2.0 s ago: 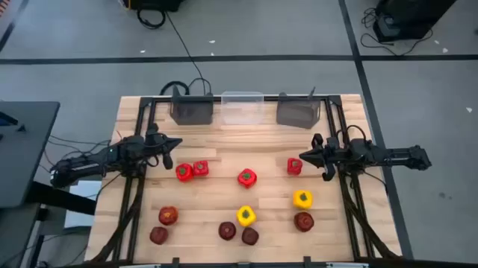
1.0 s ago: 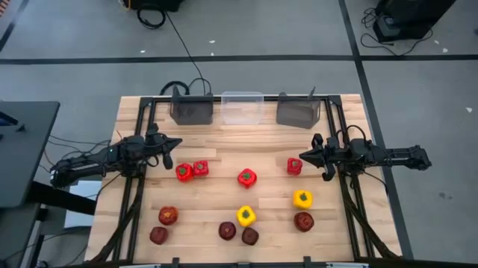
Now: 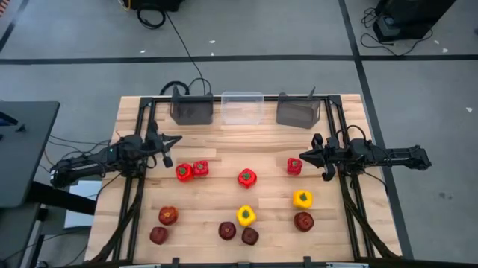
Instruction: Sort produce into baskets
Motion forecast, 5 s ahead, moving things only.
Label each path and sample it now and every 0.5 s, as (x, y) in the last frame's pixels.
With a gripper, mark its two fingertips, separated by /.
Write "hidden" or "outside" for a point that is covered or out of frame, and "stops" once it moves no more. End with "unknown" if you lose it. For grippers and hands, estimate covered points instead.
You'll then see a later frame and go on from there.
robot's left gripper: (182, 137)/(183, 138) (181, 132)/(181, 132) (184, 129)/(184, 129) (185, 118)/(185, 120) (191, 131)/(191, 133) (198, 139)/(200, 141) (212, 140)/(213, 143) (215, 145)/(216, 147) (217, 139)/(218, 141) (219, 132)/(220, 134) (220, 138)/(221, 140)
robot's right gripper: (299, 156)/(299, 155) (300, 153)/(300, 151) (317, 116)/(317, 115) (297, 136)/(297, 136) (286, 135)/(286, 134) (294, 149)/(295, 148) (304, 188)/(308, 182) (302, 194)/(305, 188) (301, 198)/(305, 193) (294, 187)/(294, 187) (283, 176)/(284, 172)

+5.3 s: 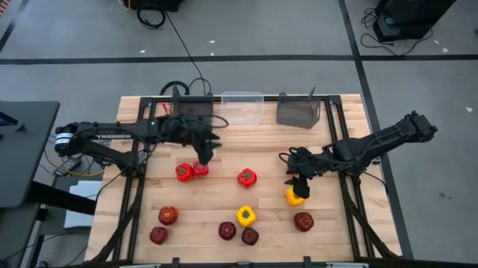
yellow bell pepper: (296, 196) (296, 196) (296, 196) (296, 196) (289, 196) (280, 192) (269, 173) (253, 159) (243, 157) (235, 136) (208, 114)
robot's left gripper: (220, 140)/(222, 147) (218, 159)/(220, 169) (213, 168)/(215, 178) (216, 171)/(219, 180) (218, 171)/(223, 182) (228, 173)/(231, 185) (243, 161)/(243, 176) (245, 148)/(247, 167) (247, 150)/(248, 168) (236, 131)/(241, 142) (197, 99)/(208, 106)
robot's right gripper: (285, 183)/(287, 173) (278, 180)/(284, 171) (301, 194)/(301, 179) (305, 203)/(299, 187) (298, 201)/(292, 185) (284, 198)/(279, 183) (272, 177)/(272, 162) (258, 167)/(259, 152) (248, 166)/(249, 150) (259, 164)/(266, 151) (262, 164)/(271, 152)

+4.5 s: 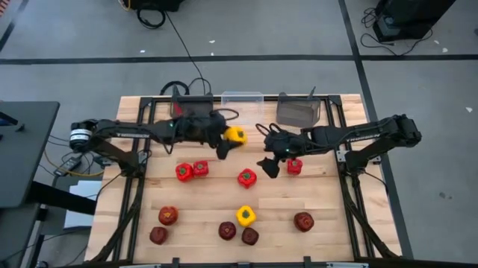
yellow bell pepper: (235, 136) (208, 114) (197, 105) (203, 109) stops
robot's left gripper: (236, 131)/(241, 142) (197, 99)/(208, 106) (185, 101)/(199, 105) (198, 97)/(210, 106) (213, 98)/(221, 111) (221, 149)/(220, 162) (233, 180)/(231, 195) (225, 198)/(225, 212) (219, 203)/(218, 217) (214, 198)/(214, 212) (213, 196)/(213, 210)
robot's right gripper: (259, 164)/(266, 151) (262, 164)/(271, 152) (262, 163)/(272, 152) (260, 165)/(270, 154) (255, 177)/(267, 168) (252, 206)/(259, 192) (251, 215)/(256, 202) (246, 215)/(247, 206) (245, 214)/(246, 208) (244, 212)/(244, 206) (243, 215)/(243, 212)

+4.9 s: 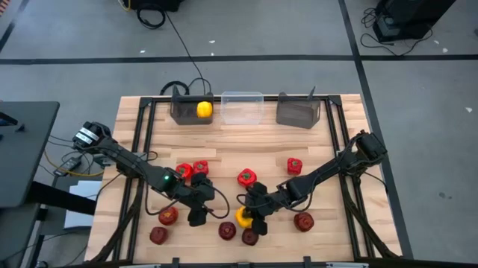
yellow bell pepper: (245, 217) (243, 200) (242, 191) (243, 192) (240, 177) (223, 139) (201, 109) (183, 103) (183, 107) stops
robot's left gripper: (213, 197)/(213, 211) (221, 188)/(222, 202) (235, 180)/(236, 201) (245, 182)/(245, 204) (245, 174)/(247, 190) (218, 131)/(227, 142) (190, 101)/(203, 107) (177, 99)/(192, 103) (181, 90)/(196, 93) (207, 74)/(218, 79) (206, 85)/(211, 90)
robot's right gripper: (243, 216)/(244, 212) (236, 199)/(237, 198) (244, 187)/(244, 186) (244, 189)/(244, 189) (246, 185)/(246, 178) (264, 164)/(267, 154) (260, 166)/(265, 157) (258, 148)/(264, 141) (256, 135)/(263, 129) (259, 128)/(262, 125) (257, 134)/(259, 132)

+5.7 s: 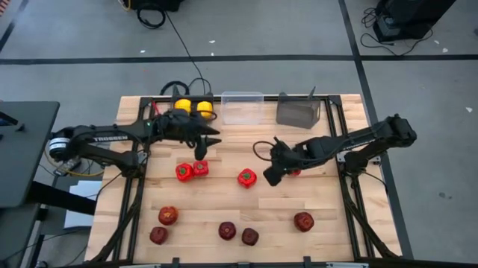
small red bell pepper: (294, 166) (294, 170) (294, 175) (295, 178) (297, 180) (296, 179) (290, 174) (267, 140) (253, 114) (247, 109) (243, 108)
robot's left gripper: (220, 134)/(222, 141) (233, 147)/(234, 154) (235, 143)/(236, 152) (235, 133)/(237, 142) (235, 132)/(237, 141) (235, 133)/(237, 143) (232, 137)/(234, 145) (222, 131)/(225, 137) (221, 133)/(225, 142) (214, 143)/(217, 157) (201, 156)/(203, 173)
robot's right gripper: (273, 173)/(276, 170) (287, 169)/(303, 164) (290, 166)/(308, 161) (290, 174)/(302, 169) (296, 180)/(305, 168) (293, 185)/(303, 173) (287, 179)/(294, 171) (260, 145)/(269, 139) (248, 109)/(258, 102) (240, 104)/(251, 96) (241, 115)/(249, 105)

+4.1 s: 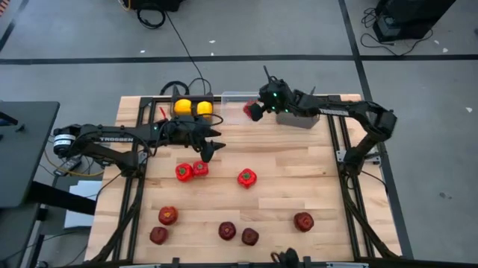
small red bell pepper: (251, 109) (246, 109) (242, 108) (240, 108) (240, 108) (240, 108) (242, 110) stops
small red bell pepper: (201, 168) (201, 168) (201, 168) (201, 168) (208, 160) (231, 115) (235, 102) (232, 103) stops
robot's left gripper: (221, 134)/(226, 145) (208, 148)/(210, 162) (199, 157)/(201, 174) (203, 160)/(204, 176) (210, 154)/(212, 165) (231, 109)/(236, 121) (228, 98)/(235, 108) (227, 94)/(234, 106) (213, 103)/(220, 114) (200, 113)/(207, 124) (178, 153)/(186, 165)
robot's right gripper: (246, 108)/(257, 101) (240, 104)/(250, 96) (240, 118)/(248, 107) (238, 134)/(244, 123) (242, 139)/(249, 131) (253, 135)/(262, 126) (267, 116)/(278, 109) (270, 112)/(281, 105) (270, 112)/(280, 104) (269, 101)/(281, 93) (268, 105)/(280, 98)

